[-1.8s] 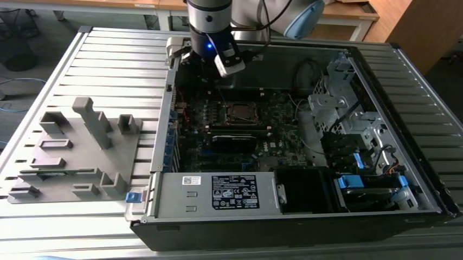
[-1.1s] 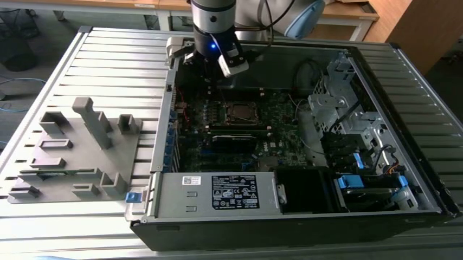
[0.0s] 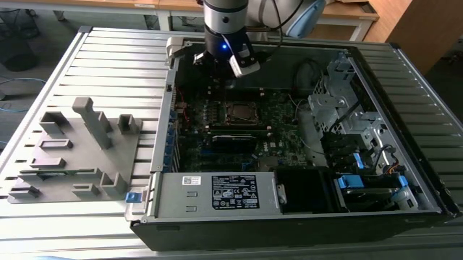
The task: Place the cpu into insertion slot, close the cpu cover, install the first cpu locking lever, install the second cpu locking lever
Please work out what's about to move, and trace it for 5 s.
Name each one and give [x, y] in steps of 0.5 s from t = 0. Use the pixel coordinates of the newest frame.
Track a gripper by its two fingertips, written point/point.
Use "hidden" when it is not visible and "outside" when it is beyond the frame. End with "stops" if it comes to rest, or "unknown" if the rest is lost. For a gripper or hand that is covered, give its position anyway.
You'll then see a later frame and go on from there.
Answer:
metal cpu locking lever: [226, 93] [235, 95] stops
gripper: [224, 88]/[224, 88] [227, 88]/[227, 88] [227, 88]/[227, 88] [228, 89]/[228, 89] [229, 89]/[229, 89] [234, 90]/[233, 90] stops

